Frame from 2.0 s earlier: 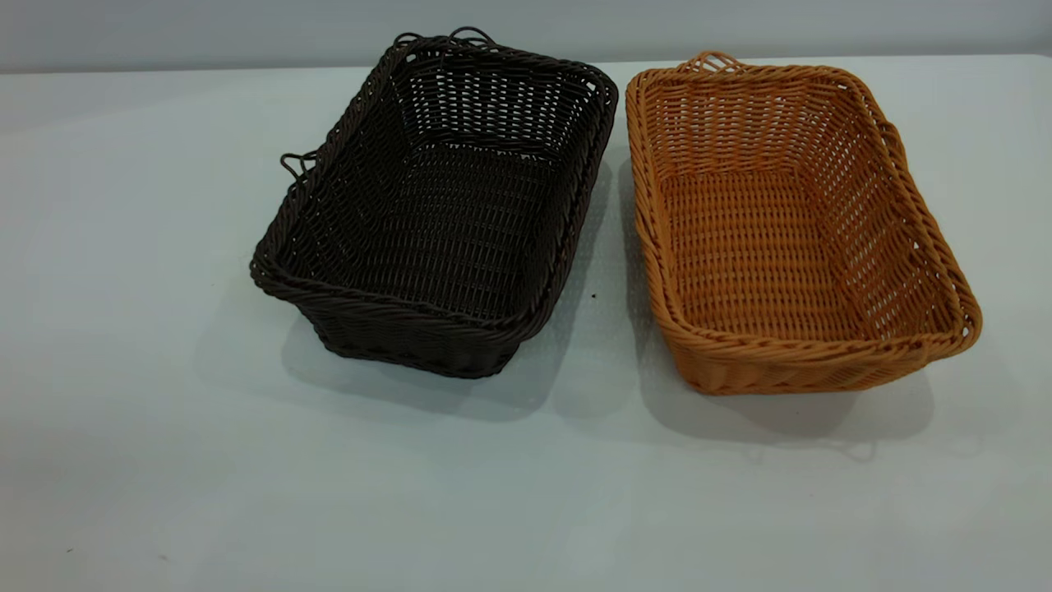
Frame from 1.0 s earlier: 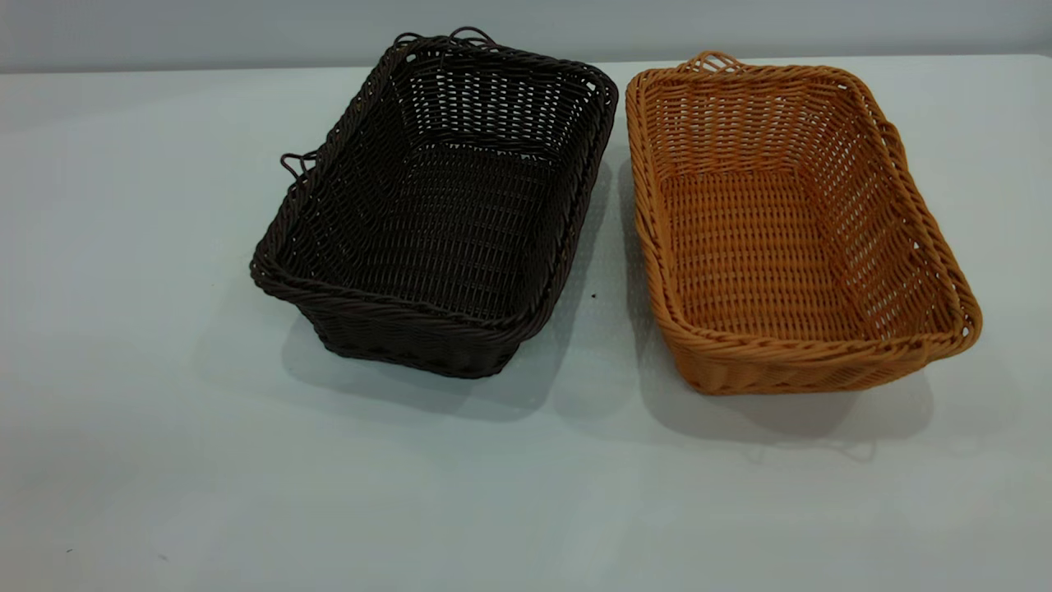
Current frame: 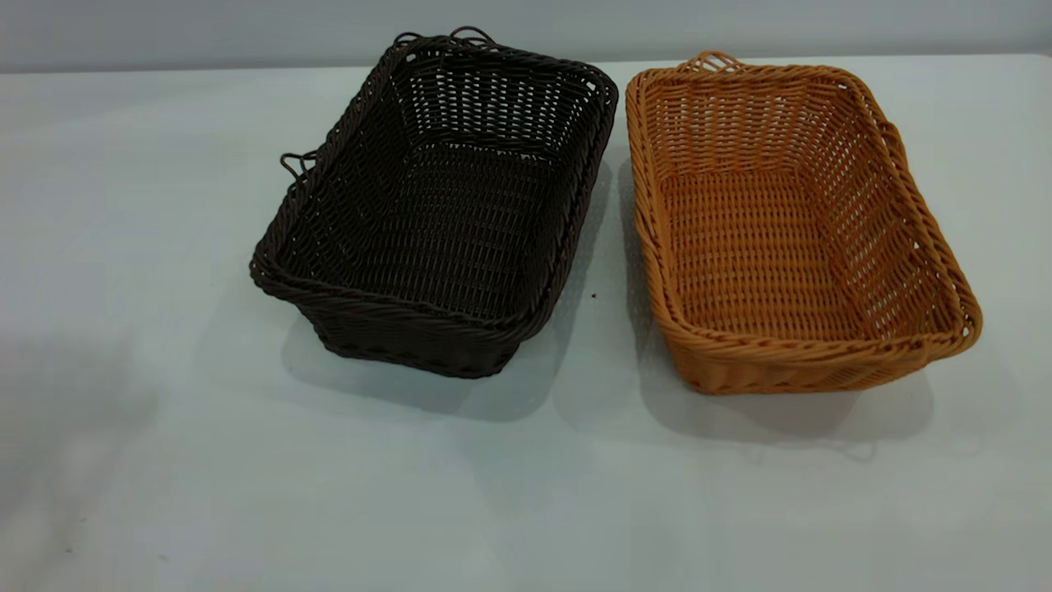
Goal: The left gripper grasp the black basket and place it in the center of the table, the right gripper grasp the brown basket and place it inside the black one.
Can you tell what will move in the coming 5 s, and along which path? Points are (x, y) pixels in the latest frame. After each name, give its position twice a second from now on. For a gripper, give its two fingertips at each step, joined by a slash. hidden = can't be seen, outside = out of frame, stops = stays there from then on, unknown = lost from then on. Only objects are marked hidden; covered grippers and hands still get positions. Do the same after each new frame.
black wicker basket: (439, 207) (439, 207) (439, 207) (434, 203) (348, 59) (322, 54) (316, 50) (335, 69) (383, 114) (461, 254) (492, 331)
brown wicker basket: (792, 227) (792, 227) (792, 227) (801, 227) (805, 227) (805, 227) (791, 219) (800, 159) (857, 41) (881, 6) (881, 1)
left gripper: outside (170, 19)/(246, 28) (340, 137)/(398, 145) (368, 161)/(385, 166) outside outside outside outside outside (529, 201)/(539, 215) (534, 203)/(547, 219)
right gripper: outside outside outside outside (930, 122)/(1026, 257) (800, 253)/(869, 375) (762, 301)/(817, 389) (826, 249)/(861, 305) (941, 99)/(965, 131) (979, 46)/(999, 71) (977, 33)/(997, 59)

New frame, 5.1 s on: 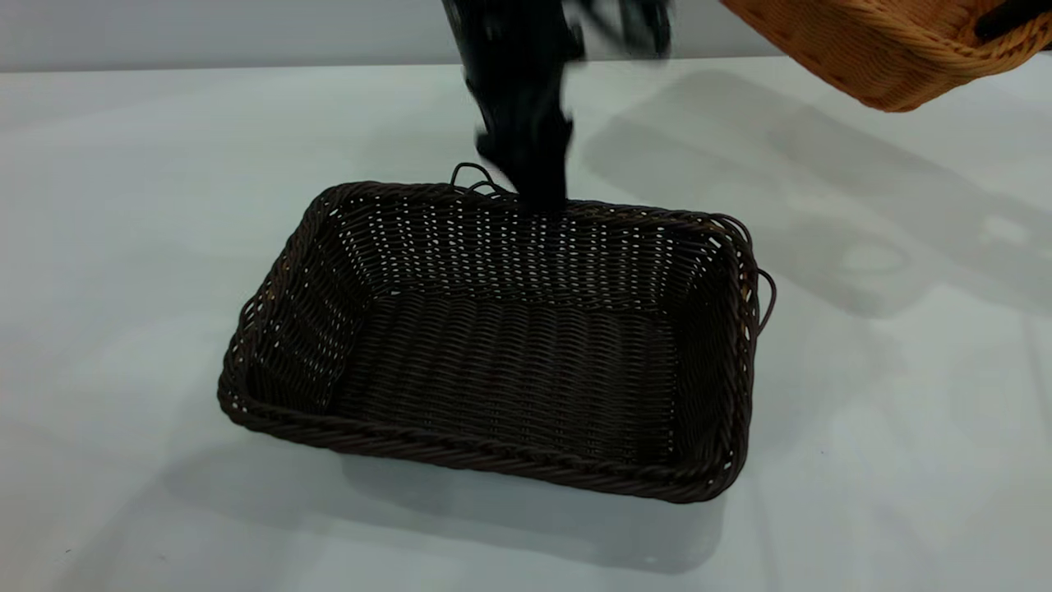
black wicker basket: (495, 340) (495, 340) (495, 340) (490, 342) (523, 337) (523, 330) (528, 312) (539, 297) stops
brown wicker basket: (879, 0) (717, 72) (467, 185) (425, 229) (478, 217) (500, 235) (536, 242) (555, 234) stops
right gripper: (975, 31)/(994, 58) (877, 108)/(903, 126) (710, 210)/(746, 216) (659, 274)/(695, 274) (705, 281)/(741, 279) (723, 291)/(760, 288) (744, 280)/(780, 277) (735, 265)/(812, 270) outside outside outside

